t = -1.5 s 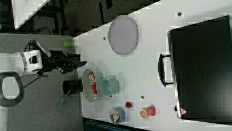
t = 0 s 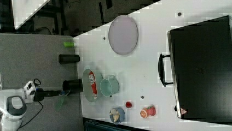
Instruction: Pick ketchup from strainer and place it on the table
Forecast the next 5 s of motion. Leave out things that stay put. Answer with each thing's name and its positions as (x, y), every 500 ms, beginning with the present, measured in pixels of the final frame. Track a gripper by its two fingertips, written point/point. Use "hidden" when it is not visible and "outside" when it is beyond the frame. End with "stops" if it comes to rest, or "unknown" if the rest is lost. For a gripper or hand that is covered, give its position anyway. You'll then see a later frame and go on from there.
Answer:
red ketchup bottle: (93, 84) (93, 84) (93, 84) (94, 84) (91, 85) (84, 87) (86, 77) (87, 66) (103, 63) (127, 65) (135, 68)
black robot gripper: (69, 92)/(63, 92) (82, 89)/(76, 86) (89, 87)/(84, 85) (94, 86)/(89, 84) (95, 86)/(89, 85) (89, 89)/(83, 87) (91, 79)/(85, 77) (93, 69)/(86, 67) (109, 67)/(102, 64) (133, 69)/(126, 65) (140, 72)/(133, 69)

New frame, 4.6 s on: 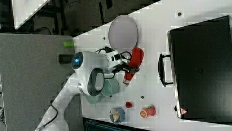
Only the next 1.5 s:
red ketchup bottle: (134, 65) (135, 69) (135, 71) (134, 71)
black robot gripper: (139, 70)/(133, 66) (140, 73)/(133, 70) (129, 72)/(121, 67) (101, 63)/(91, 53)

